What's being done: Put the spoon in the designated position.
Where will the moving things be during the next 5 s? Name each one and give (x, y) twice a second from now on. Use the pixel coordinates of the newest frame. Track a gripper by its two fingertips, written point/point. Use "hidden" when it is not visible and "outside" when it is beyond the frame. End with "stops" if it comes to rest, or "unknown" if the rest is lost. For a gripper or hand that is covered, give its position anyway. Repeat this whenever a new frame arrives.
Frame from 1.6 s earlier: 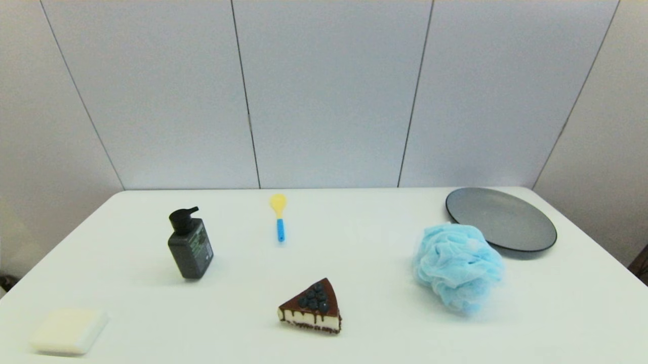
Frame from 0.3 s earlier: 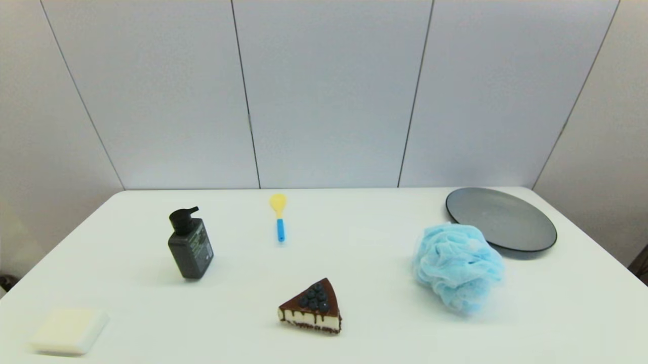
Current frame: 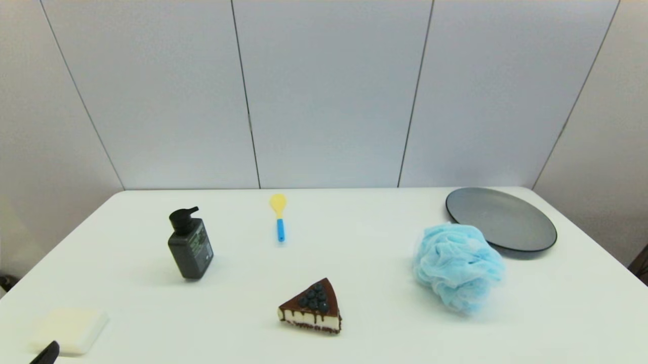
robot's left gripper: outside/(60, 344) (82, 166)/(134, 193) (219, 124)/(261, 148) (271, 142)/(318, 154) (274, 183)/(320, 189) (263, 204)/(307, 210) (263, 218)/(304, 221) (253, 217)/(293, 217) (260, 235)/(300, 231) (267, 234)/(307, 231) (264, 228)/(303, 226)

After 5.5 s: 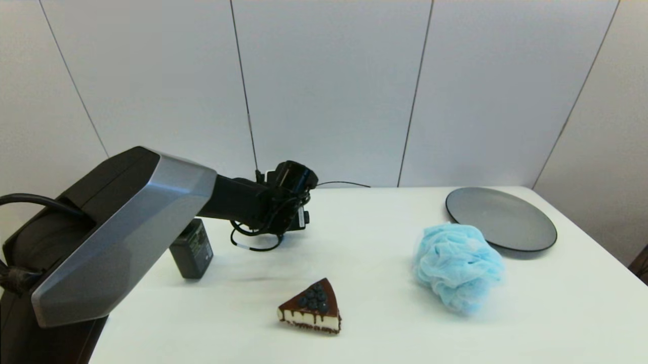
yellow spoon with blue handle: (279, 216) (279, 216) (280, 216) (281, 216) (282, 213) (284, 199) (286, 175) (235, 146) (174, 128) (155, 163) (155, 190)
robot's left gripper: (264, 229)/(303, 227) (265, 227)/(301, 226) (273, 226)/(292, 225) (279, 224)/(284, 224) (281, 221)/(285, 221) (288, 205)/(292, 205) (286, 178)/(291, 178) (256, 143)/(261, 143) (170, 129)/(176, 130) (152, 166)/(158, 167) (154, 193)/(160, 194)

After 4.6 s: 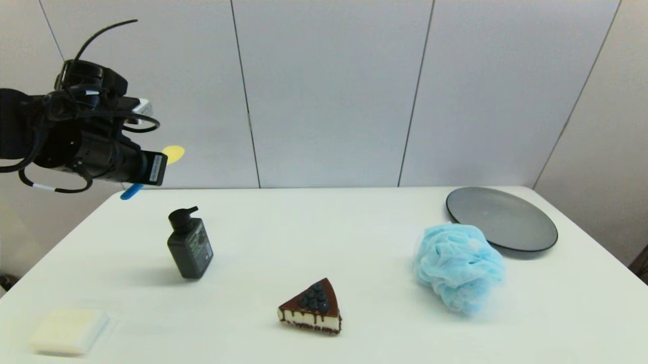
yellow spoon with blue handle: (154, 171) (155, 195) (155, 214) (156, 232) (159, 247) (160, 259) (161, 259) (162, 262) stops
robot's left gripper: (153, 173)/(159, 174) (155, 197)/(161, 198) (163, 220)/(168, 220) (162, 235)/(166, 235) (168, 245)/(172, 244) (169, 257)/(173, 256) (169, 254)/(173, 254) (166, 254)/(177, 252) (153, 249)/(181, 245) (116, 224)/(157, 221) (65, 145)/(121, 155)

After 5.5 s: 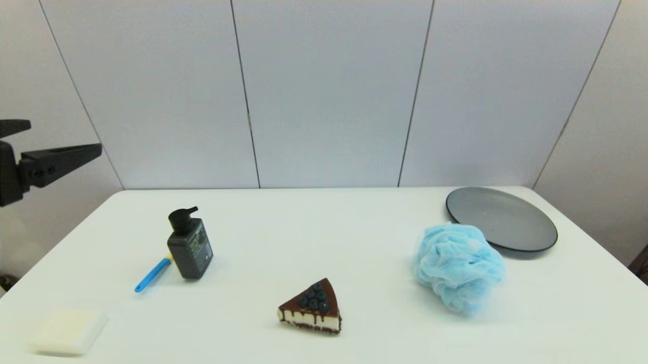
robot's left gripper: (37, 127)/(105, 149) outside/(65, 259) outside/(56, 362) outside outside stops

